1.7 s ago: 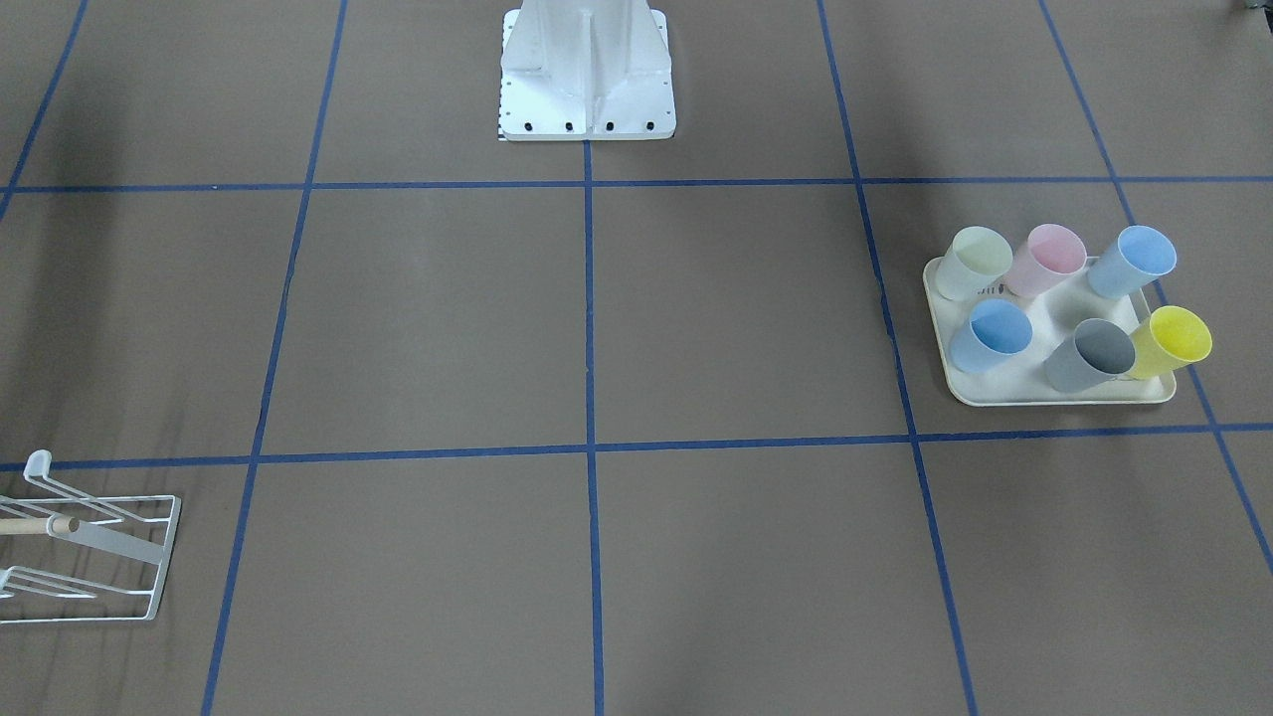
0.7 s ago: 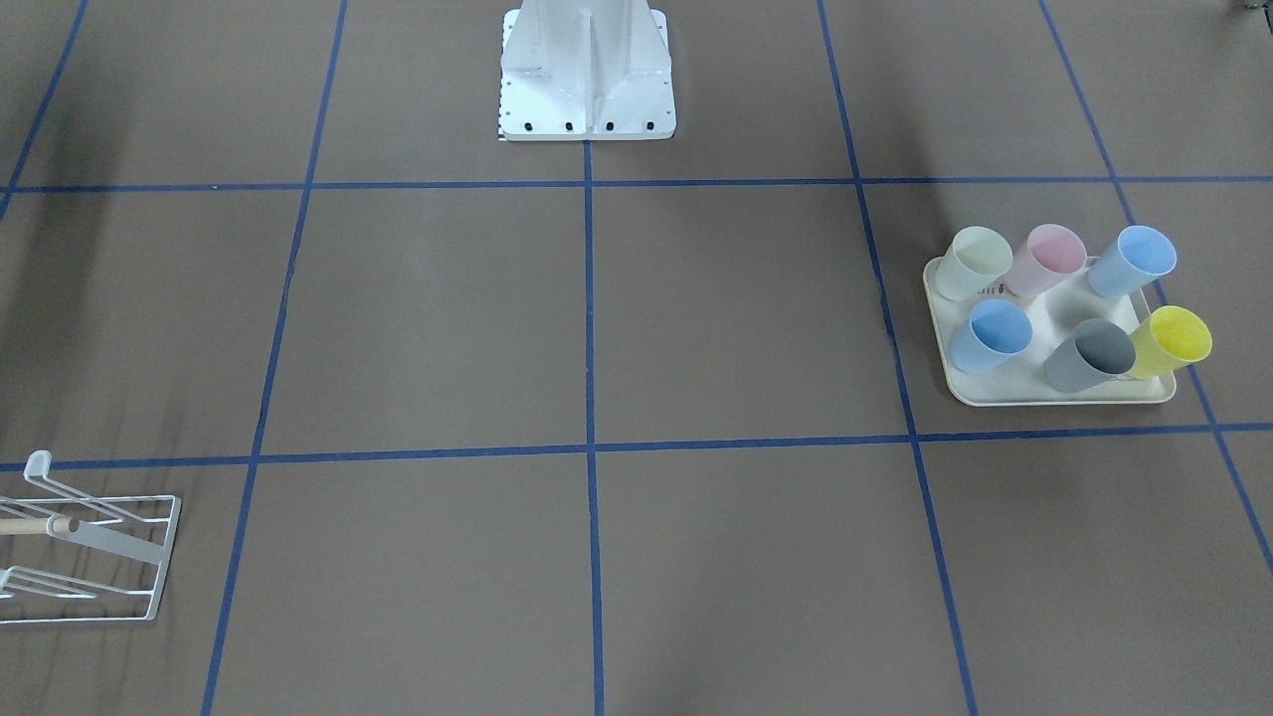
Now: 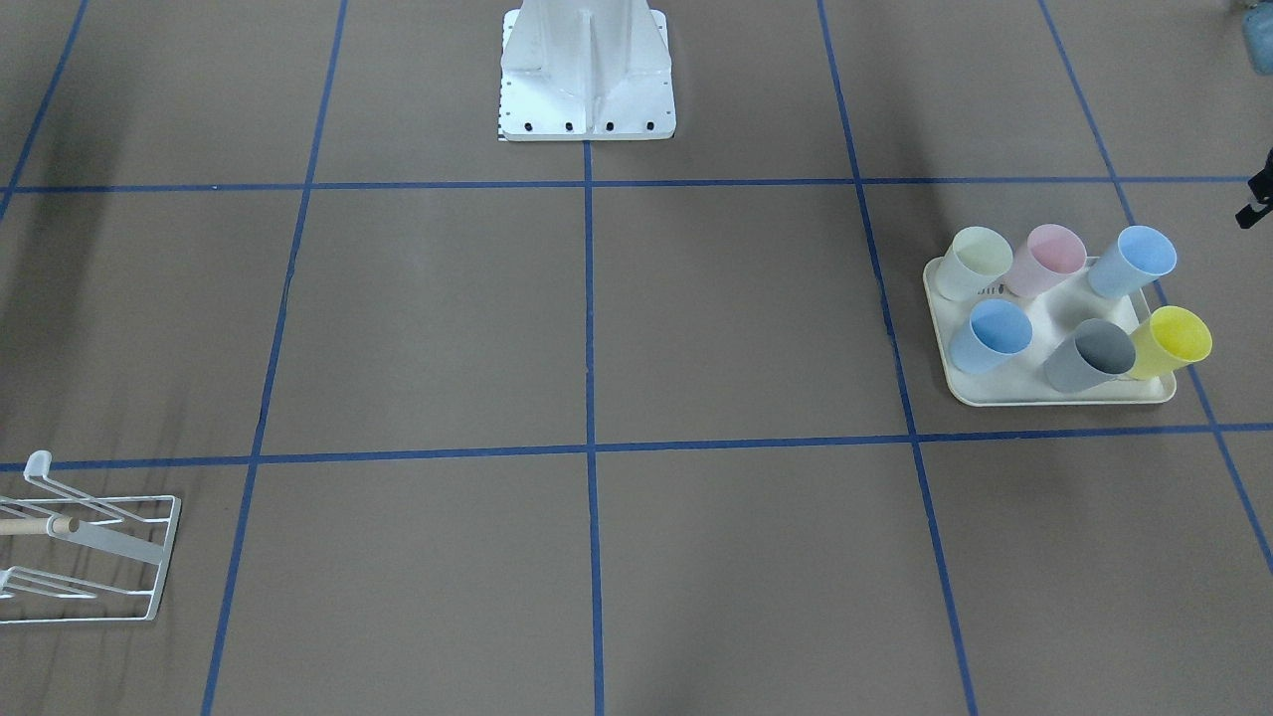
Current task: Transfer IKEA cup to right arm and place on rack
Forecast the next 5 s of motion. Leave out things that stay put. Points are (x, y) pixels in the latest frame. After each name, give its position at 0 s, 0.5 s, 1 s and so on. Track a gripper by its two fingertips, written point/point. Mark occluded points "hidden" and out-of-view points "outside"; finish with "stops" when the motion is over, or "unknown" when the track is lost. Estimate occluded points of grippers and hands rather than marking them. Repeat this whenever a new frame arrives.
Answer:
light blue cup: (1132, 261) (1132, 261) (1132, 261) (1132, 260) (1132, 256) (1167, 257) (1113, 268) (1010, 282) (908, 296) (791, 233) (723, 175)
robot's left gripper: outside/(1237, 224) (1258, 253)/(1192, 247) (1222, 261)/(1158, 253) (1184, 259)/(1141, 252) (1148, 248)/(1147, 247) (1213, 248)/(1212, 248) (1217, 262)/(1215, 262) (1121, 278)/(1119, 278) (944, 278)/(943, 279) (816, 215)/(814, 216) (741, 155)/(740, 155)
robot's right gripper: outside outside outside outside outside (36, 291)/outside (204, 294)/(137, 317) (375, 274)/(307, 318) (523, 216)/(459, 270) (618, 108)/(566, 178) (621, 14)/(592, 103)

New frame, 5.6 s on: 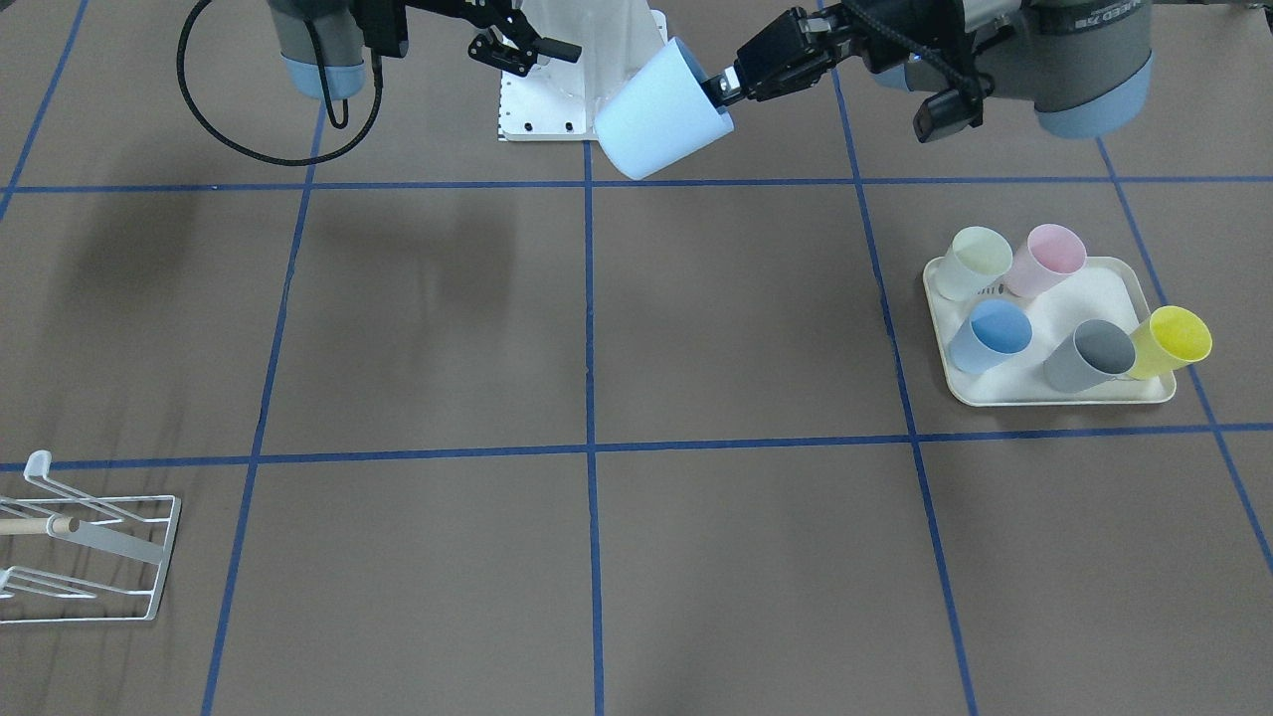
light blue cup: (662, 111) (654, 80) (644, 51) (632, 32) (619, 12) (610, 2) (606, 1) (601, 0) (585, 19) (568, 39) (539, 79)
robot's left gripper: (695, 103)/(695, 102) (678, 63)/(678, 62) (671, 39)/(671, 38) (662, 0)/outside outside outside outside outside outside (717, 9)/outside (837, 94)/(846, 55)
robot's right gripper: outside/(583, 54) outside/(577, 40) outside/(566, 33) outside/(569, 26) outside/(572, 26) outside/(577, 26) outside/(585, 28) outside/(591, 23) outside/(593, 17) outside/(576, 34) (533, 52)/(523, 119)

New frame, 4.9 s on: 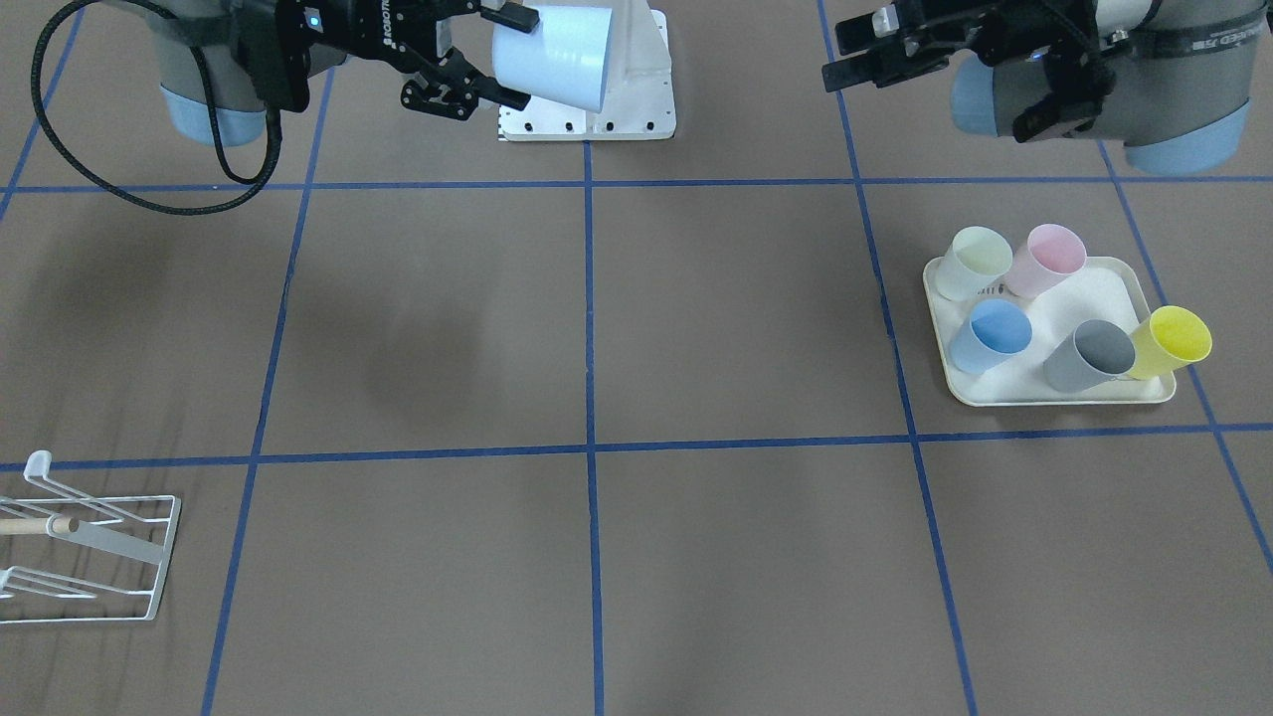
light blue cup: (555, 56) (461, 192) (326, 258) (186, 314) (46, 370) (19, 403) (23, 429) (27, 455) (43, 469) (64, 477) (65, 474)
robot's left gripper: (822, 78)/(836, 40) (929, 182)/(919, 149) (1056, 253)/(1029, 229) (1182, 298)/(1128, 279) (1244, 305)/(1177, 291) (1246, 301)/(1178, 287) (1245, 300)/(1178, 287) (1244, 298)/(1177, 285) (1243, 296)/(1176, 282) (1229, 273)/(1163, 254) (1224, 254)/(1156, 230)
robot's right gripper: (538, 32)/(531, 102) (457, 169)/(432, 223) (194, 280)/(145, 323) (1, 329)/outside outside (14, 399)/outside (20, 428)/outside (21, 457)/outside (59, 464)/outside (83, 464)/outside (110, 455)/(8, 501)

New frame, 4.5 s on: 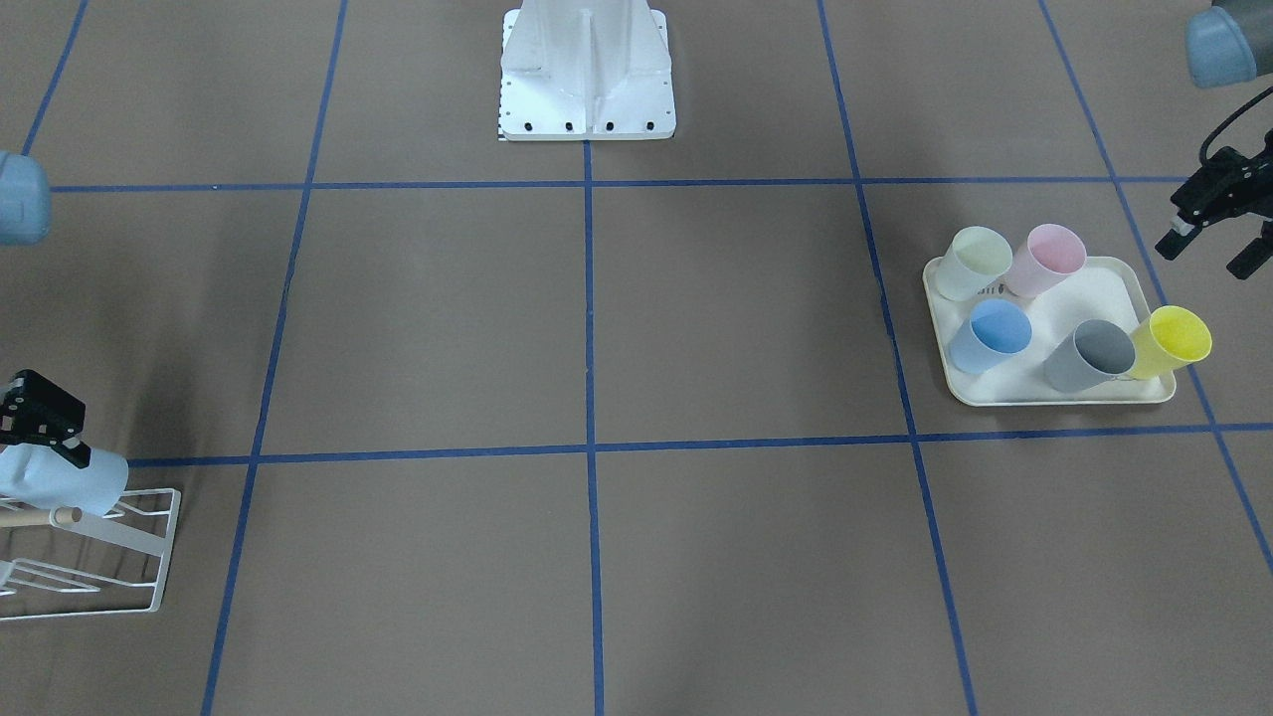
pink cup: (1044, 261) (1044, 261) (1044, 261) (1044, 261) (1044, 261) (1044, 261) (1044, 261) (1050, 257) (1071, 246) (1092, 234) (1058, 208)
robot's left gripper: (1229, 273)/(1163, 254) (1224, 254)/(1156, 231) (1227, 253)/(1157, 229) (1228, 251)/(1160, 230) (1251, 239)/(1182, 230) (1209, 240)/(1145, 238) (1139, 244)/(1079, 241) (1102, 251)/(1053, 249) (1062, 248)/(1059, 248) (1111, 235)/(1109, 234) (1106, 200)/(1105, 199)
robot's right gripper: (83, 464)/outside (109, 455)/(7, 501) (146, 389)/(55, 441) (166, 346)/(80, 398) (125, 328)/(40, 372) (42, 337)/outside (15, 350)/outside (13, 352)/outside (14, 353)/outside (17, 351)/outside (33, 316)/outside

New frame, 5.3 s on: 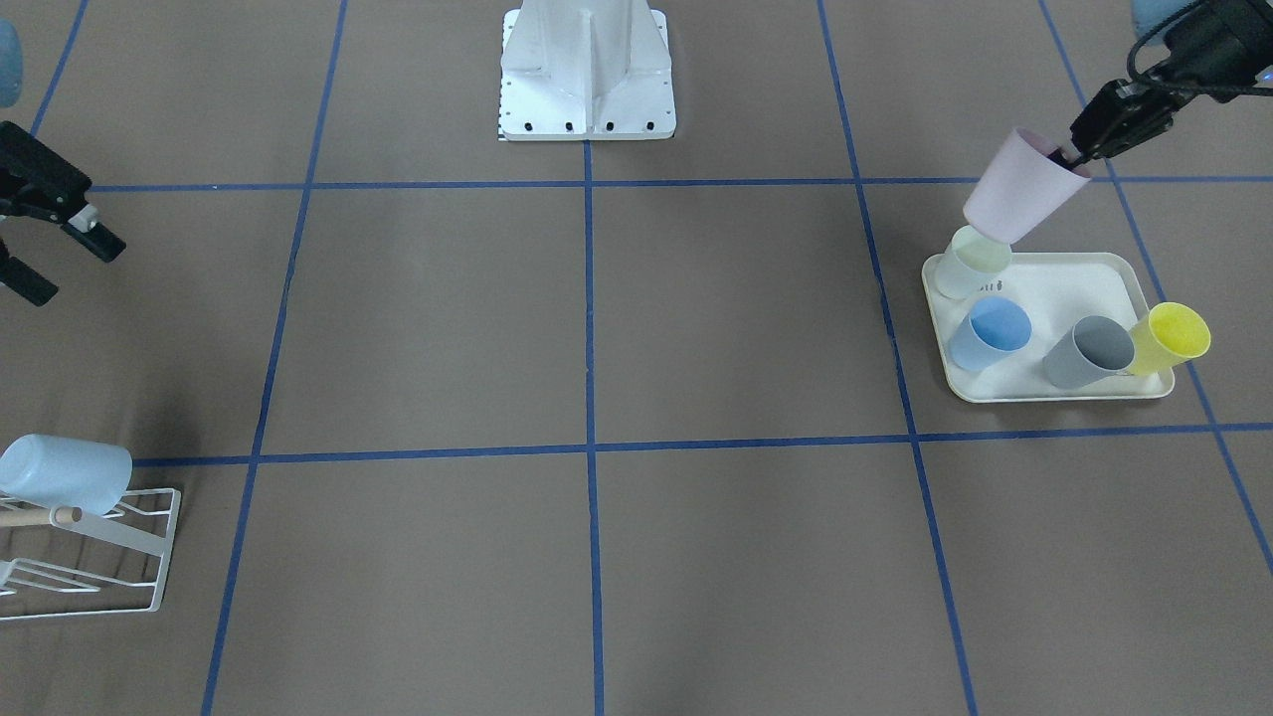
pink cup: (1022, 187) (876, 129) (729, 70) (651, 33) (649, 19) (647, 5) hidden hidden hidden hidden hidden
robot's left gripper: (1044, 179)/(1043, 179) (878, 131)/(877, 130) (701, 70)/(701, 69) (650, 16)/(650, 15) outside outside outside outside outside outside outside
robot's right gripper: (115, 260)/(50, 301) (229, 159)/(187, 227) (340, 59)/(310, 149) outside/(415, 83) outside/(476, 63) outside/(519, 37) outside/(541, 19) outside outside stops

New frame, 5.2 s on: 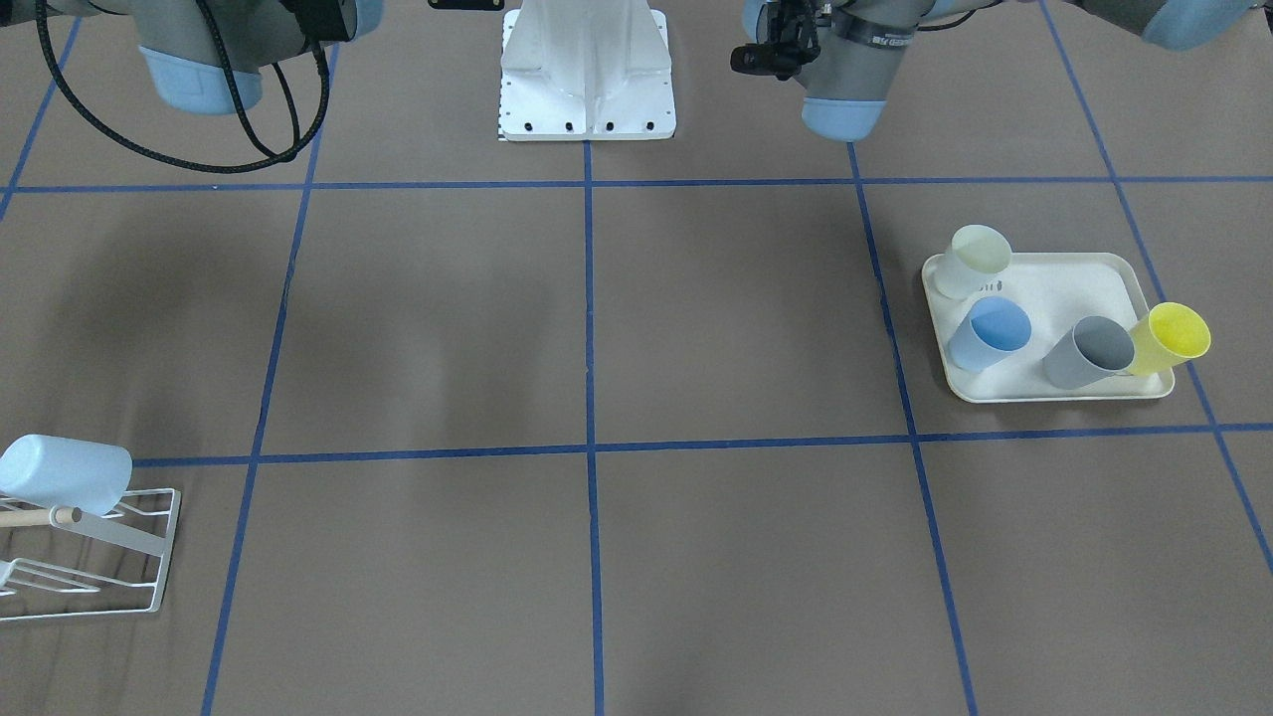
robot's left gripper: outside outside (693, 26)/outside (779, 128)/(808, 85) (916, 216)/(909, 175) (1117, 281)/(1094, 247) outside/(1239, 292) outside outside stops
robot's right gripper: outside outside outside/(531, 28) (343, 160)/(331, 219) (106, 300)/(60, 337) outside outside outside outside outside outside

